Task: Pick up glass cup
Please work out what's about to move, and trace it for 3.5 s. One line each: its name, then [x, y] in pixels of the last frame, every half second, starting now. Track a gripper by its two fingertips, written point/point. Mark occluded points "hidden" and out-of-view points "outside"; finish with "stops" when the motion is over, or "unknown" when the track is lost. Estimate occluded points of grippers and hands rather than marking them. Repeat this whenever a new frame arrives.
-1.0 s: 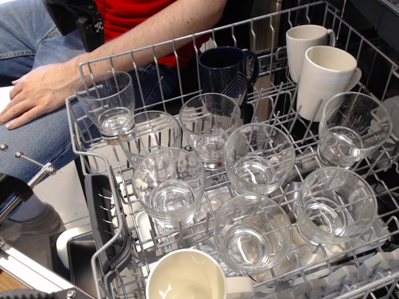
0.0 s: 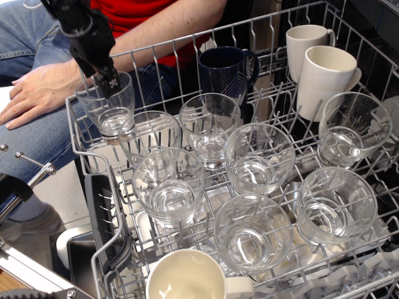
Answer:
clear glass cup: [108, 106] [108, 106] [108, 106] [107, 106] [105, 106] [95, 109] [89, 89] [94, 54]
black robot gripper: [110, 97]/[88, 76] [116, 111]/[97, 89] [122, 118]/[102, 97] [123, 118]/[109, 105] [126, 118]/[117, 119] [115, 115]/[106, 118] [112, 92]/[102, 95] [119, 57]/[108, 61]

